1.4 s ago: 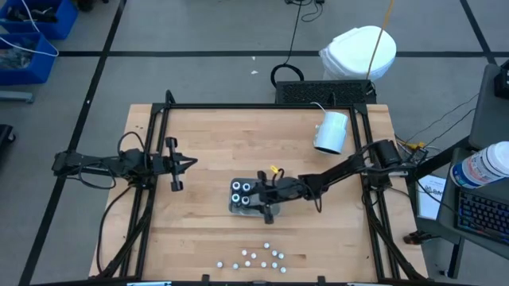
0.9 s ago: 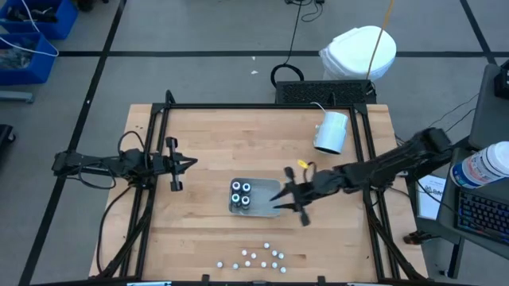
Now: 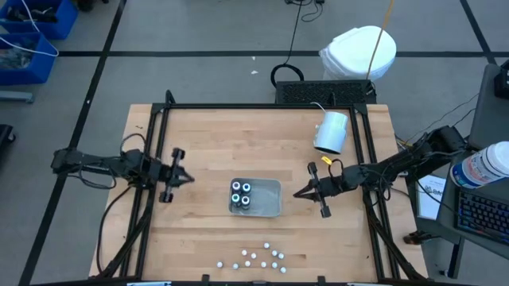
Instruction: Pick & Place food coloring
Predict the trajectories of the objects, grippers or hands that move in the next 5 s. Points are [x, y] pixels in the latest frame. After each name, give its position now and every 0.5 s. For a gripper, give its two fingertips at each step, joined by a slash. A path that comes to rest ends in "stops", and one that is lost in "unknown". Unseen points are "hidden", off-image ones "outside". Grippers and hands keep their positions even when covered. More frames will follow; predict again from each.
robot's left gripper: [195, 184]/[195, 185] [209, 199]/[209, 200] [226, 243]/[226, 244] [227, 261]/[223, 271] [223, 261]/[218, 273] [224, 261]/[220, 272] [224, 261]/[220, 271] [223, 264]/[219, 275] [222, 263]/[218, 273] [222, 263]/[219, 270] [221, 264]/[219, 268]

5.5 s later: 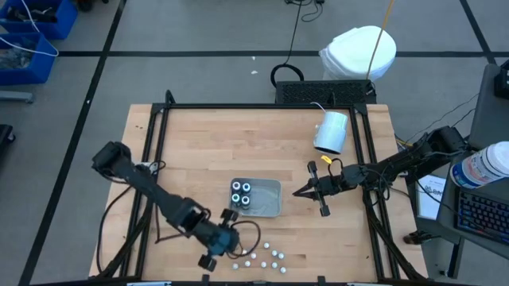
small white-capped bottle: hidden [259, 207] hidden hidden hidden hidden hidden hidden hidden [274, 193] [274, 193]
robot's left gripper: [238, 243]/[236, 248] [262, 202]/[260, 207] [274, 185]/[273, 189] [276, 187]/[275, 191] [277, 188]/[275, 192] [276, 189]/[275, 193] [277, 183]/[274, 192] [232, 160]/[231, 170] [210, 173]/[210, 174] [209, 175]/[209, 175] [204, 174]/[204, 175]

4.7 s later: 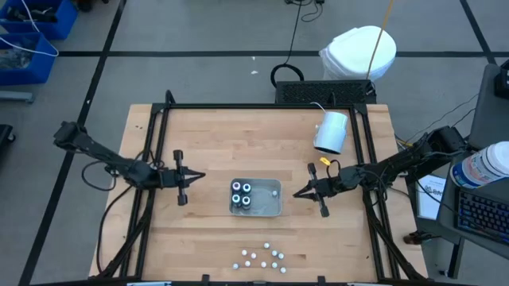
robot's right gripper: [292, 196]/[292, 196] [285, 191]/[285, 191] [267, 225]/[267, 222] [265, 246]/[261, 236] [264, 254]/[260, 245] [264, 250]/[261, 240] [265, 250]/[263, 241] [266, 250]/[264, 240] [267, 250]/[265, 241] [266, 251]/[264, 242] [266, 247]/[265, 245]

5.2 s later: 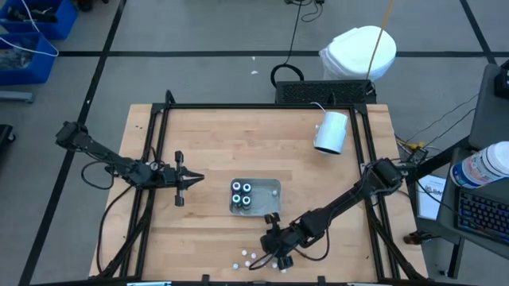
small white-capped bottle: hidden [263, 214] hidden hidden hidden hidden hidden hidden hidden [265, 194] [265, 194]
robot's right gripper: [265, 246]/[264, 243] [263, 214]/[263, 211] [261, 200]/[261, 197] [263, 194]/[264, 192] [266, 191]/[267, 189] [264, 194]/[265, 190] [264, 195]/[265, 191] [270, 191]/[270, 185] [288, 234]/[286, 228] [290, 271]/[287, 264] [286, 277]/[283, 271]

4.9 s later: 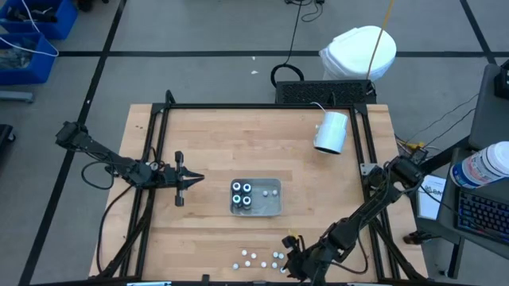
small white-capped bottle: [283, 269] [283, 270] [283, 271] [283, 271] [282, 270] [275, 246] [267, 216] hidden hidden hidden hidden
robot's right gripper: [287, 277]/[284, 271] [284, 277]/[281, 271] [284, 275]/[281, 270] [284, 274]/[281, 268] [283, 273]/[281, 270] [281, 274]/[279, 271] [266, 216]/[266, 213] [263, 203]/[263, 200] [262, 197]/[262, 195] [260, 197]/[261, 194] [257, 192]/[258, 190]

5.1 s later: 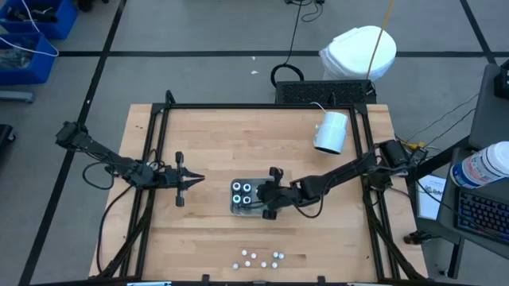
robot's left gripper: [206, 177]/[206, 179] [206, 177]/[206, 179] [206, 177]/[206, 179] [206, 177]/[206, 179] [206, 177]/[206, 179] [206, 177]/[206, 179] [205, 173]/[205, 175] [207, 181]/[207, 183] [236, 233]/[235, 234] [239, 266]/[237, 277] [241, 261]/[240, 274]
robot's right gripper: [257, 192]/[258, 189] [258, 195]/[258, 192] [256, 196]/[257, 190] [261, 190]/[262, 183] [290, 215]/[290, 214] [292, 217]/[292, 217] [296, 215]/[296, 215] [312, 192]/[312, 192] stops

